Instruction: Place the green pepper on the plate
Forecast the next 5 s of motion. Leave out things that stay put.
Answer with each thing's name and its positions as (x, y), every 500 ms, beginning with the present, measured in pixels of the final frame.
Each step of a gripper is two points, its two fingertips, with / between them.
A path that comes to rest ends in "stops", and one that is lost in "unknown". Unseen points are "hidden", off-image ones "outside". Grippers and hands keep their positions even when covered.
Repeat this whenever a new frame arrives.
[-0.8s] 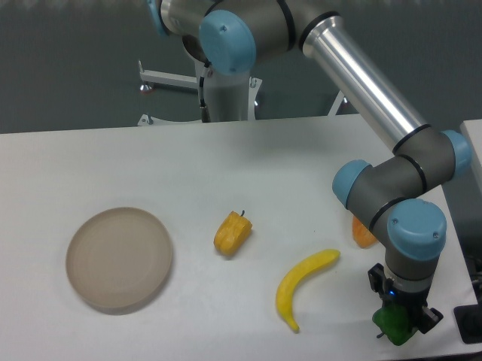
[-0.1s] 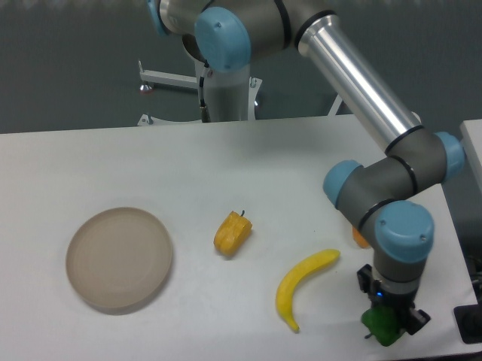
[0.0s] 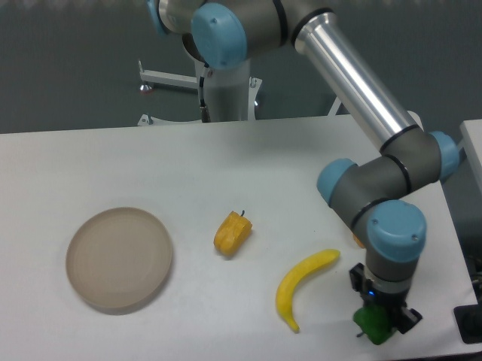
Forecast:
green bell pepper: (376, 322) (298, 289) (191, 262) (140, 253) (133, 253) (126, 253) (122, 253) stops
gripper: (391, 327)/(375, 312) (316, 293)/(300, 279) (197, 264)/(180, 251) (151, 253)/(134, 243) (144, 254)/(128, 245) (135, 255)/(120, 246) (134, 255)/(116, 243) (142, 259)/(107, 237) (170, 261)/(135, 239) (244, 251)/(208, 229) (301, 242)/(264, 219)

